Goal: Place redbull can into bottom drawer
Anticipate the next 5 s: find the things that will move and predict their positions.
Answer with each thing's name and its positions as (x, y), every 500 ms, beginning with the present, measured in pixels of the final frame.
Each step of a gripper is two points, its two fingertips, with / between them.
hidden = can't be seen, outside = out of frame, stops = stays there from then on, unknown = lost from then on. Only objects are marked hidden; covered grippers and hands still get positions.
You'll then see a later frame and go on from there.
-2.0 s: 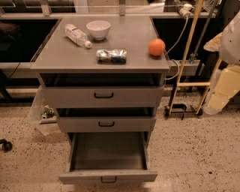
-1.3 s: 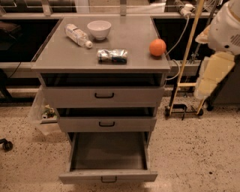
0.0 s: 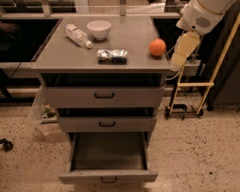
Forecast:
crumpled silver Red Bull can: (112, 56) (112, 56) (112, 56) (112, 56) (112, 56) (109, 56) (102, 57) stops
robot gripper with yellow fingers: (174, 69)/(177, 25) (162, 69)/(162, 31) (143, 69)/(143, 40) (139, 68)/(141, 40) (131, 70)/(132, 43) (120, 73)/(119, 47) (110, 75)/(109, 49) (108, 73)/(108, 49) (108, 72)/(108, 49) (108, 71)/(108, 49) (109, 69)/(109, 49)

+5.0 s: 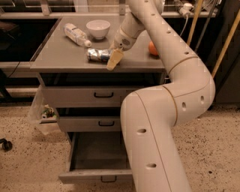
crumpled silver Red Bull can: (102, 56) (101, 58) (122, 50) (146, 40) (154, 36) (150, 43) (150, 50) (150, 65) (147, 69) (142, 84) (138, 98)
robot gripper with yellow fingers: (109, 69)/(109, 49) (110, 67)/(111, 51) (131, 59)/(133, 43) (153, 51)/(157, 34) (160, 49)/(164, 31) (157, 56)/(160, 38) (158, 65)/(162, 45) (157, 79)/(161, 59) (154, 83)/(157, 64) (149, 96)/(152, 79) (144, 109)/(147, 94)

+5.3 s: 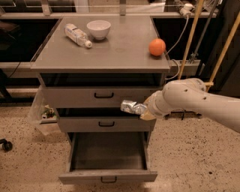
crumpled silver Red Bull can: (135, 108) (133, 121) (130, 126) (128, 128) (125, 133) (125, 140) (125, 146) (124, 151) (121, 156) stops
robot gripper with yellow fingers: (141, 118)/(144, 104) (139, 130)/(142, 116) (135, 135)/(137, 122) (133, 136)/(136, 123) (131, 140)/(132, 129) (132, 146)/(132, 136) (131, 152)/(132, 142) (130, 157)/(131, 147) (128, 162)/(128, 151) stops

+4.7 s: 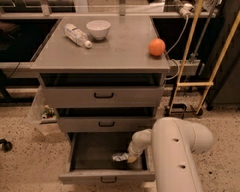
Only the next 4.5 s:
crumpled silver Red Bull can: (121, 156) (123, 157) (126, 157) (128, 155) (127, 156) (128, 159) stops
robot gripper with yellow fingers: (128, 162)/(128, 151) (128, 162)/(127, 150) (130, 167)/(128, 145) (132, 169)/(130, 139) (136, 164)/(135, 132) (141, 156)/(143, 123) (142, 154)/(144, 120) (146, 152)/(153, 118) (157, 148)/(174, 114) (165, 145)/(188, 111)

